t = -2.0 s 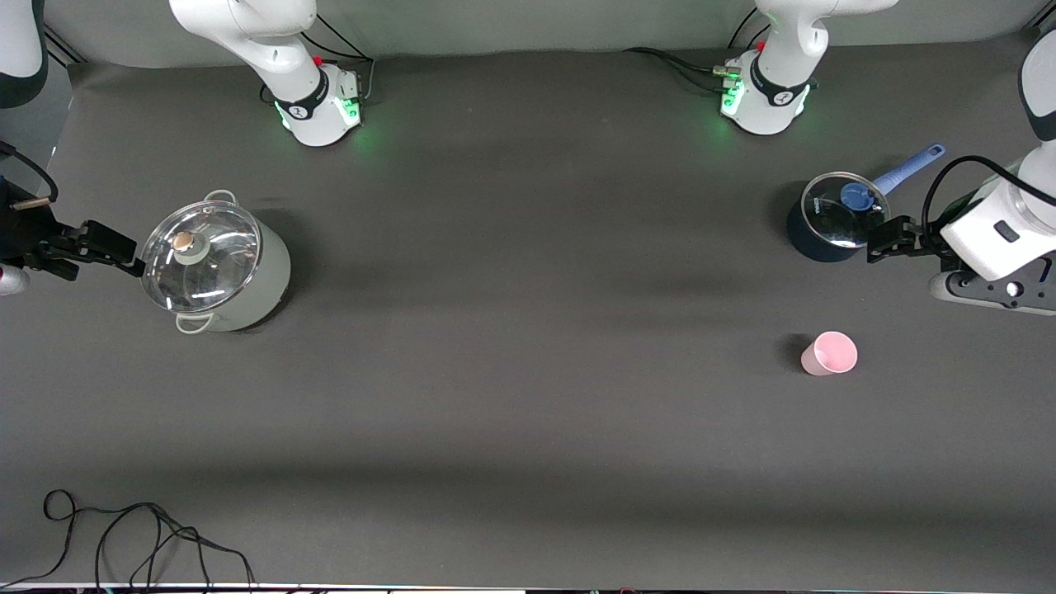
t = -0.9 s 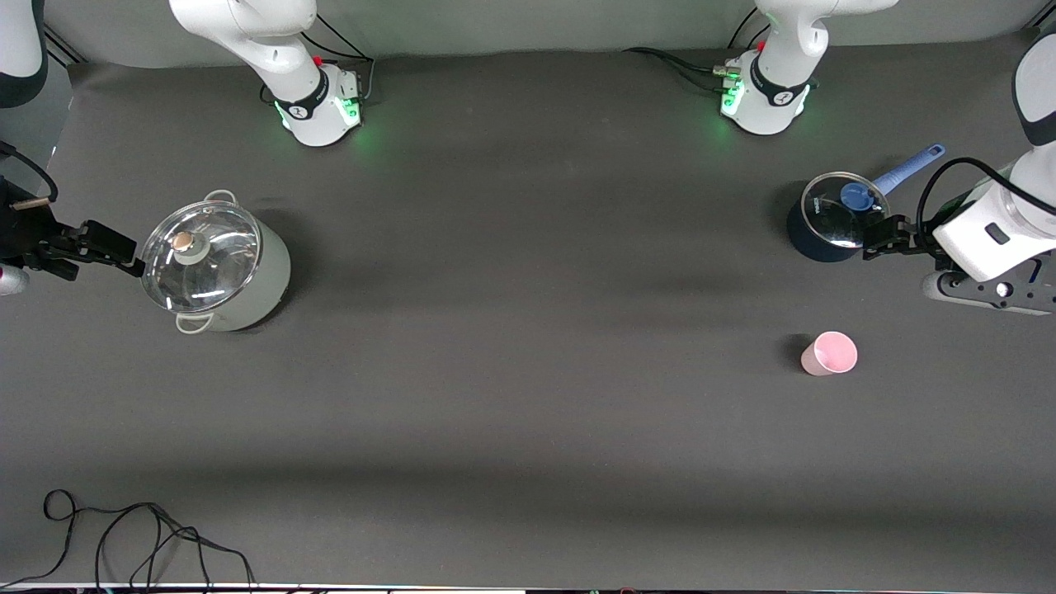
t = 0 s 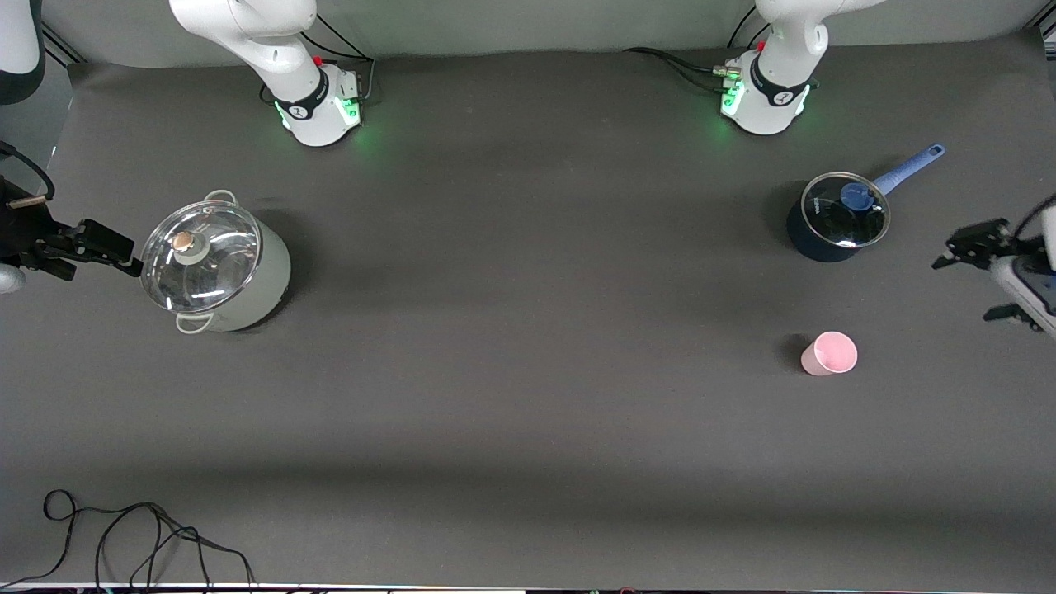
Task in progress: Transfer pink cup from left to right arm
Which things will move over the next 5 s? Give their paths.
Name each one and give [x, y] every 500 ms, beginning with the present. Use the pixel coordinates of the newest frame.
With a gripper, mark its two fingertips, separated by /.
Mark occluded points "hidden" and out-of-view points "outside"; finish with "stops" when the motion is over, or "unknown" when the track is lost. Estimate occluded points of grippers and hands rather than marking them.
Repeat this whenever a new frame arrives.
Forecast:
pink cup: [830, 353] [830, 353] [830, 353] [830, 353] [830, 353] [829, 353] [827, 351] [826, 351] [821, 353] [806, 359] [762, 371]
robot's left gripper: [935, 265]/[983, 312] [945, 295]/[968, 349] [915, 326]/[927, 377] [885, 334]/[896, 380] [853, 328]/[862, 372] [828, 331]/[835, 373] [817, 333]/[825, 375] [805, 336]/[813, 379] [796, 344]/[802, 377] [780, 350]/[785, 379] [742, 358]/[745, 389]

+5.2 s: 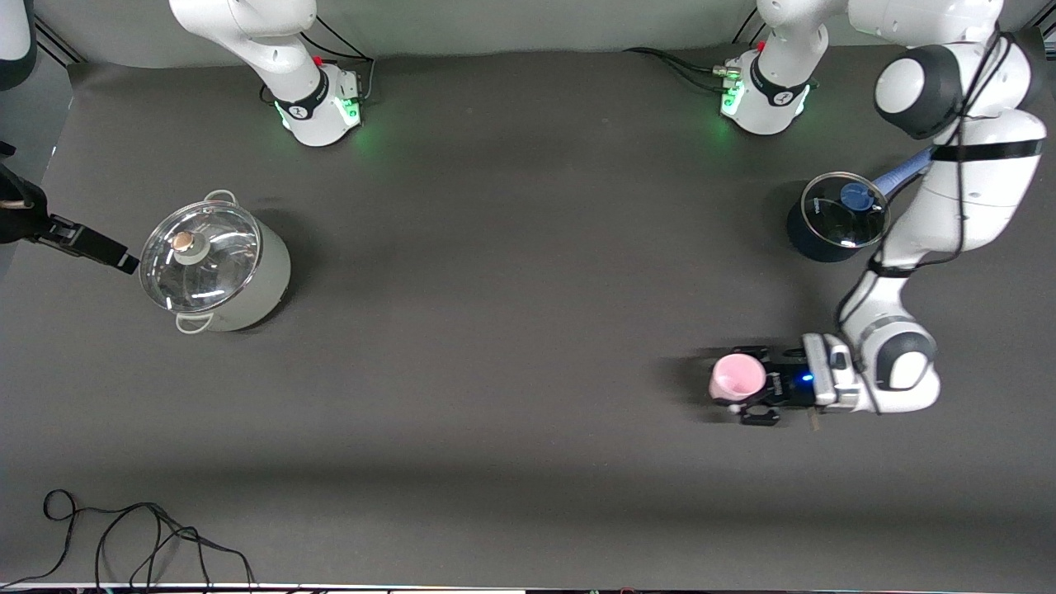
pink cup: [738, 378] [646, 404] [586, 403] [530, 376] [474, 345] [424, 317] stops
robot's left gripper: [707, 370]/[711, 401] [617, 399]/[624, 434] [555, 399]/[567, 437] [492, 383]/[507, 423] [429, 343]/[447, 380] [403, 316]/[423, 352] [393, 307]/[413, 344] stops
robot's right gripper: [81, 249]/[132, 267] [88, 230]/[117, 272] [88, 230]/[116, 272] [91, 230]/[120, 273] [100, 236]/[130, 277] [142, 253]/[173, 294] [212, 227]/[238, 272] [292, 236]/[315, 287] [340, 251]/[366, 303] [377, 256]/[407, 306] [383, 262]/[410, 307]

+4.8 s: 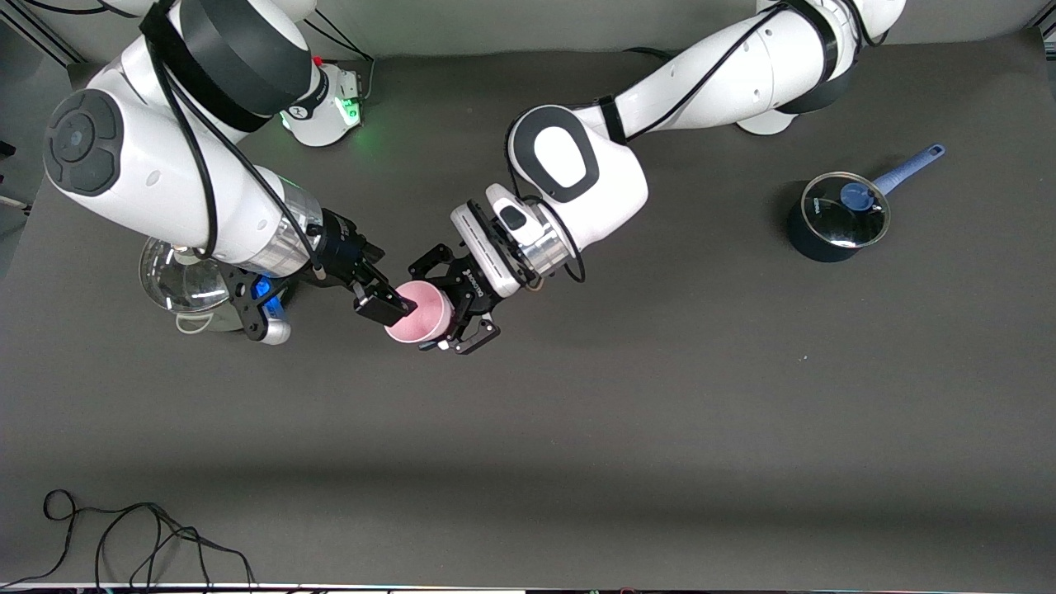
pink cup: [417, 312] [417, 311] [412, 307] [400, 324] [388, 341] [343, 360] [248, 381] [153, 402] [98, 365] [134, 379] [200, 390]
robot's left gripper: [395, 313]/[416, 351] [395, 313]/[416, 351] [392, 311]/[413, 348] [392, 311]/[413, 349] [400, 312]/[432, 366] [442, 357]/[467, 416] [556, 386]/[570, 450] [682, 357]/[680, 419] [776, 305]/[770, 367] [858, 272]/[875, 334] [854, 245]/[902, 288]
robot's right gripper: [381, 260]/[410, 309] [396, 278]/[408, 298] [402, 288]/[403, 290] [402, 289]/[403, 291] [392, 303]/[393, 305] [345, 347]/[346, 349] [218, 390]/[219, 392] [132, 387]/[134, 389] [69, 360]/[71, 360] [104, 379]/[106, 378] [180, 392]/[182, 392]

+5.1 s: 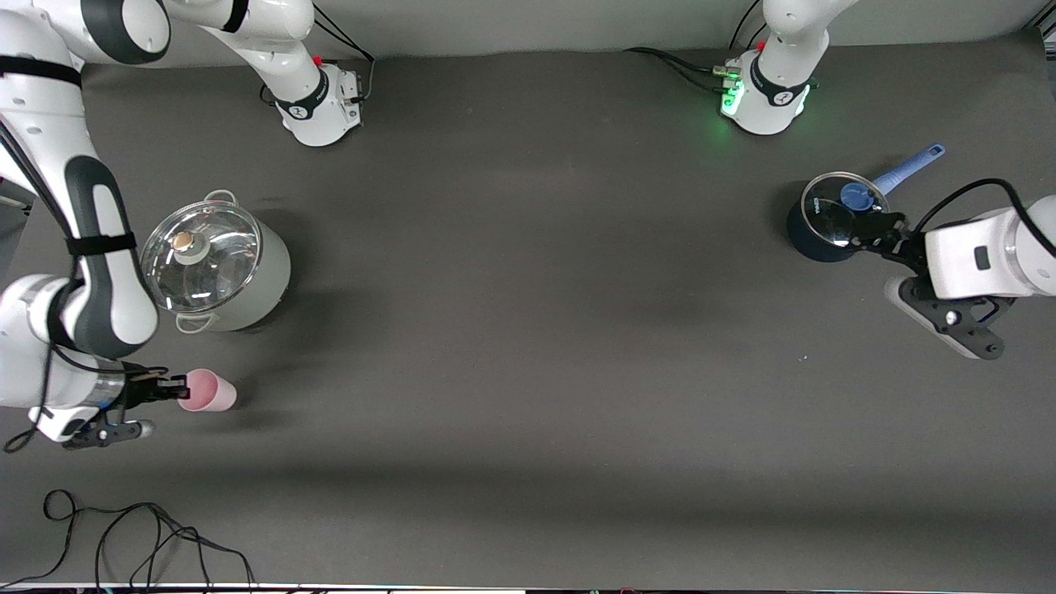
robot's left gripper: [850, 247]/[902, 284] [849, 266]/[914, 273] [852, 271]/[918, 277] [846, 271]/[912, 277] [835, 272]/[904, 277] [826, 270]/[899, 271] [841, 271]/[913, 275] [833, 260]/[903, 264] [818, 266]/[883, 273] [829, 272]/[895, 279] [842, 241]/[911, 248]
robot's right gripper: [183, 394]/[185, 394] [190, 399]/[192, 399] [174, 402]/[205, 396] [129, 380]/[177, 371] [43, 308]/[102, 302] [23, 261]/[85, 261] [47, 256]/[108, 258] [33, 244]/[96, 248] [43, 249]/[106, 252] [54, 251]/[117, 253] [68, 256]/[133, 249]

